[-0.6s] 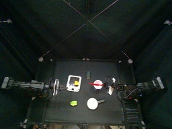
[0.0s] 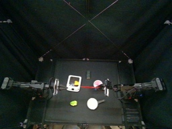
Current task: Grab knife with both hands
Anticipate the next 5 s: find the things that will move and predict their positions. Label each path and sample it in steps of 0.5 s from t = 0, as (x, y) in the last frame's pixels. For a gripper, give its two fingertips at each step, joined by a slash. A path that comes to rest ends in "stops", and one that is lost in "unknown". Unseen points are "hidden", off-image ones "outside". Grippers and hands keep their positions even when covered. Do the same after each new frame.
red knife: (90, 87) (87, 84) (85, 80) (85, 79) (86, 78) (86, 78) (86, 77) (86, 77) (85, 77) (84, 78) (83, 78)
left gripper: (67, 88)/(67, 89) (68, 79)/(69, 83) (69, 71)/(70, 78) (68, 68)/(70, 72) (69, 65)/(71, 67) (72, 61)/(74, 65) (73, 63)/(75, 68) (74, 65)/(75, 71) (74, 68)/(75, 73) (74, 72)/(75, 75) (74, 75)/(74, 78)
right gripper: (96, 87)/(96, 88) (94, 83)/(94, 84) (92, 79)/(92, 81) (92, 79)/(92, 80) (93, 78)/(93, 80) (93, 78)/(93, 79) (93, 77)/(93, 78) (93, 77)/(93, 78) (92, 77)/(92, 79) (91, 77)/(91, 79) (90, 78)/(90, 79)

